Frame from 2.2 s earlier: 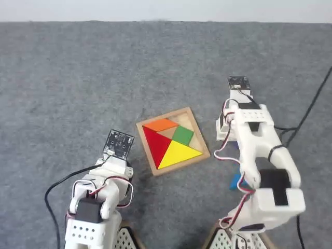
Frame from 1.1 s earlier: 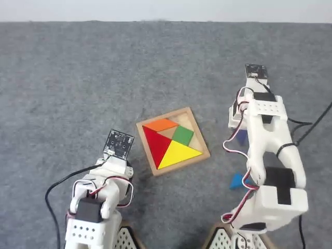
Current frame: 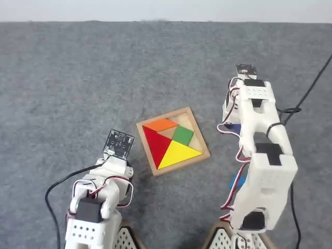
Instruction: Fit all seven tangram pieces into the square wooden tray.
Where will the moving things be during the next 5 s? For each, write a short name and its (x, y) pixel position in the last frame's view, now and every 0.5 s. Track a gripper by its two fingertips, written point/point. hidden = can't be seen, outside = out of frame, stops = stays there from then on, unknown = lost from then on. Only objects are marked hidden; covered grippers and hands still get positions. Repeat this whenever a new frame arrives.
purple triangle: (238, 129) (232, 131) hidden (231, 132) (229, 138) (227, 143) hidden (227, 143) (228, 143) hidden hidden
right gripper: (231, 123)/(250, 123) (226, 130)/(244, 128) (224, 130)/(242, 127) (224, 127)/(241, 125) (221, 133)/(238, 129) (218, 140)/(235, 133) (218, 146)/(233, 137) (218, 142)/(233, 135) (221, 141)/(234, 136) (216, 140)/(228, 133) (180, 137)/(187, 127)

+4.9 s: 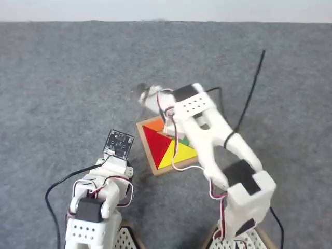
right gripper: (181, 137)/(188, 127) (176, 139)/(180, 127) (173, 142)/(176, 130) (177, 147)/(185, 138) (170, 147)/(179, 139) (160, 146)/(168, 139) (169, 149)/(176, 142) (178, 151)/(185, 145) (188, 154)/(193, 148) (188, 146)/(193, 142) (187, 139)/(193, 135)

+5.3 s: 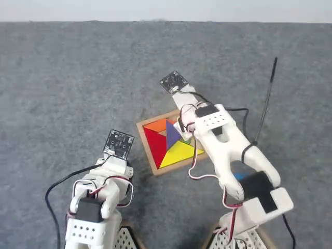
purple triangle: (172, 135) hidden hidden (177, 130) (177, 129) hidden hidden (179, 120) stops
right gripper: (187, 135)/(192, 131) (162, 153)/(167, 148) (169, 152)/(173, 147) (175, 143)/(180, 139) (178, 134)/(183, 130) (185, 126)/(189, 122) (192, 125)/(197, 121) (193, 126)/(198, 122) (208, 141)/(215, 136) (223, 157)/(232, 150) (236, 173)/(244, 163)

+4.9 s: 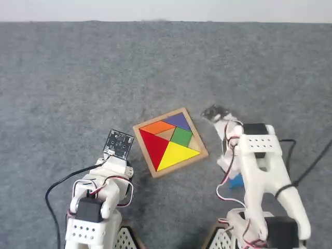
small blue triangle: (239, 182) hidden hidden hidden hidden hidden (267, 152) hidden (191, 143) (190, 137) (190, 134)
right gripper: (235, 169)/(245, 161) (241, 188)/(242, 170) (241, 188)/(243, 173) (248, 177)/(251, 164) (258, 169)/(265, 158) (264, 159)/(273, 150) (239, 142)/(249, 135) (199, 139)/(209, 131) (190, 141)/(202, 135) (189, 139)/(193, 129) (188, 131)/(190, 118)

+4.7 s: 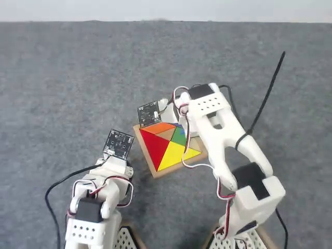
purple triangle: (179, 120) (179, 120) (179, 120) (179, 120) (179, 120) (179, 120) (178, 121) (176, 121) (175, 121) stops
small blue triangle: (189, 133) (191, 134) (191, 134) hidden hidden (200, 142) (198, 142) (195, 143) (192, 143) hidden hidden
right gripper: (190, 137)/(189, 125) (186, 127)/(191, 114) (194, 127)/(203, 122) (186, 139)/(192, 135) (194, 145)/(199, 141) (210, 158)/(215, 155) (209, 155)/(214, 151) (205, 147)/(210, 144) (201, 140)/(206, 136) (197, 144)/(202, 140) (193, 151)/(198, 147)

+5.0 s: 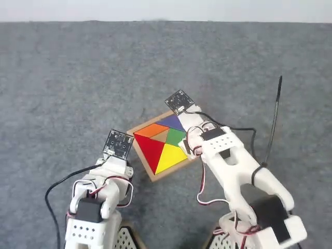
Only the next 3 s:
right gripper: (193, 151)/(198, 147) (193, 151)/(198, 147) (200, 158)/(205, 155) (207, 166)/(212, 163) (211, 163)/(217, 160) (219, 160)/(225, 158) (225, 162)/(230, 160)

